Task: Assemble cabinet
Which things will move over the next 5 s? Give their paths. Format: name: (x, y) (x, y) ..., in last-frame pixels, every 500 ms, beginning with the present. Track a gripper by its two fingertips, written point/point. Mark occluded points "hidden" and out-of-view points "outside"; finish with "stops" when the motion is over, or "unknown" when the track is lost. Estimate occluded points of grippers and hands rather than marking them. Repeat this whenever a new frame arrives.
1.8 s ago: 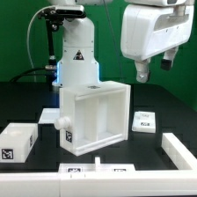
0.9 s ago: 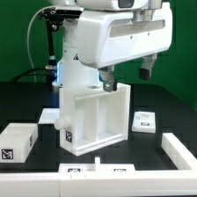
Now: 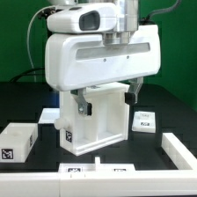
white cabinet door with handle: (97, 171) (97, 171) (97, 171) (97, 171) (97, 171) (92, 163) (80, 148) (56, 137) (30, 130) (33, 124) (75, 116)
gripper: (88, 114)/(126, 105) (71, 133)/(115, 123) (66, 149)/(112, 138) (72, 175)/(120, 164) (85, 172)/(108, 167) (91, 163)/(95, 162) (74, 133)/(78, 132) (49, 132)/(53, 131) (37, 125)/(41, 124) (17, 119)/(20, 118) (90, 104)/(93, 103)

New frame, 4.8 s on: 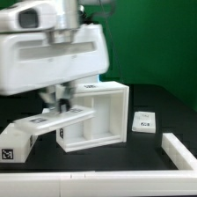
white cabinet door with handle: (55, 119) (103, 112) (142, 107) (148, 107) (171, 106) (170, 109) (168, 112) (173, 116) (178, 121) (174, 125) (165, 130)
gripper: (63, 110)/(66, 109) (87, 106)/(90, 105) (142, 97)/(144, 97) (155, 98)/(158, 97) (176, 99)/(178, 98) (178, 97)/(179, 97) (174, 103)/(175, 103) (174, 110)/(176, 109) (183, 112)/(184, 111) (179, 124)/(180, 123) (170, 127)/(171, 126)

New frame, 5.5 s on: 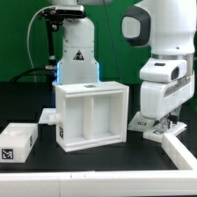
gripper: (166, 127)/(172, 123) (159, 113)/(174, 104) (153, 102)/(172, 94) (155, 102)/(175, 94) (140, 102)/(173, 96) (125, 101)/(162, 97) (120, 101)/(156, 97) (123, 106)/(158, 104) (112, 111)/(146, 110) (104, 115)/(137, 113) (113, 114)/(129, 113)

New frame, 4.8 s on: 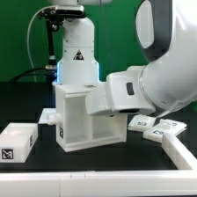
white cabinet body: (91, 115) (92, 113) (95, 103) (97, 98) (100, 107) (96, 128) (92, 141) (102, 153) (103, 155) stops
gripper: (110, 114)/(133, 113) (120, 114)/(124, 114) (121, 103)/(125, 103) (127, 104)/(131, 104) (132, 103)/(137, 103) (124, 126)/(130, 126) (123, 132)/(128, 132) (134, 149)/(140, 148) (125, 143)/(145, 141) (112, 147)/(159, 143) (112, 147)/(159, 143)

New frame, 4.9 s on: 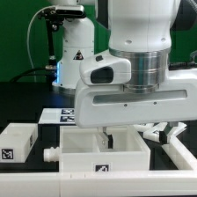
white cabinet body: (103, 155) (100, 154) (98, 154) (111, 146) (132, 145) (145, 147) (147, 151) (149, 154) stops
gripper: (112, 147)/(159, 143) (127, 146)/(144, 144) (133, 145)/(139, 145) (140, 145)/(144, 146) (144, 148)/(147, 150) (148, 149)/(149, 152) (145, 155)/(145, 159) (155, 157)/(156, 161) (155, 154)/(159, 164) (153, 110)/(159, 128) (155, 108)/(158, 126)

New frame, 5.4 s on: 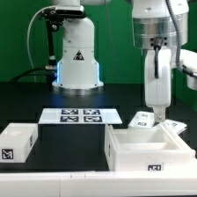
white cabinet door with handle: (165, 130) (165, 130) (165, 130) (165, 130) (165, 130) (165, 130) (165, 130) (165, 130) (164, 123) (162, 113) (161, 103)
gripper: (162, 99)/(161, 118) (161, 98)/(156, 116) (164, 100)/(162, 112) (164, 98)/(160, 114) (166, 102)/(164, 116) (167, 103)/(163, 118) (167, 107)/(161, 122) (170, 113)/(168, 130) (169, 118)/(169, 125) (172, 115)/(172, 117) (162, 93)/(163, 94)

